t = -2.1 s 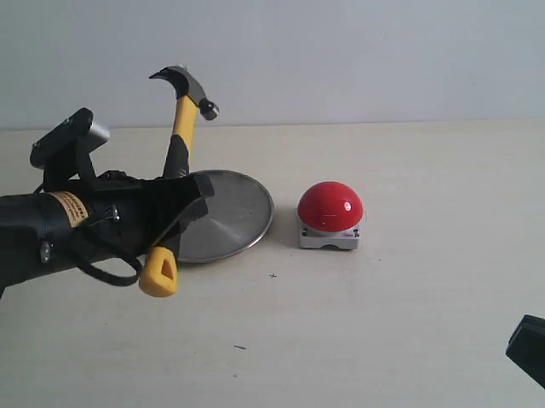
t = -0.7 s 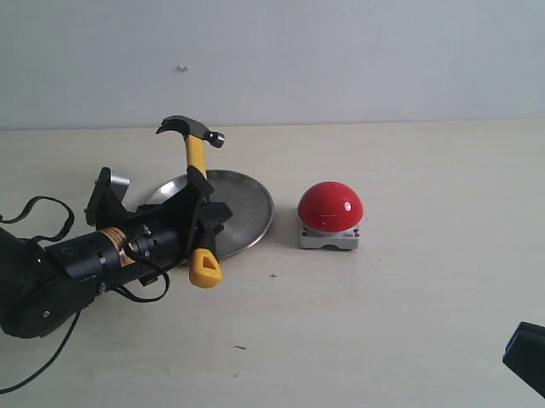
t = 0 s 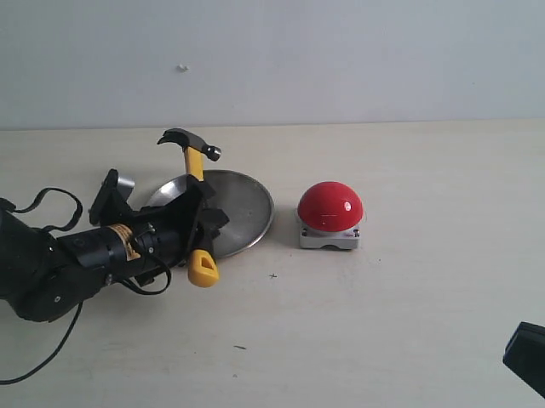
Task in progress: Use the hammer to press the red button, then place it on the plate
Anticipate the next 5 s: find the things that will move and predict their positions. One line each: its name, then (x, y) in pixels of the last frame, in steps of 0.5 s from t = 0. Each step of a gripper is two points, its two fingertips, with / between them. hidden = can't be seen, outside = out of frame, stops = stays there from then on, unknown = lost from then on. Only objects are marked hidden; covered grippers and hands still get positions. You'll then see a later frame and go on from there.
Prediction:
yellow and black claw hammer: (197, 207) (200, 216) (203, 211) (197, 212) (199, 218) (201, 217) (204, 218) (205, 218) stops
left gripper: (209, 189)/(227, 218) (214, 197)/(230, 227) (219, 191)/(232, 223) (218, 190)/(226, 224) (222, 195)/(233, 229) (226, 193)/(242, 224) (226, 196)/(238, 229) (188, 166)/(197, 194) (150, 137)/(156, 160) (53, 127)/(60, 150) outside

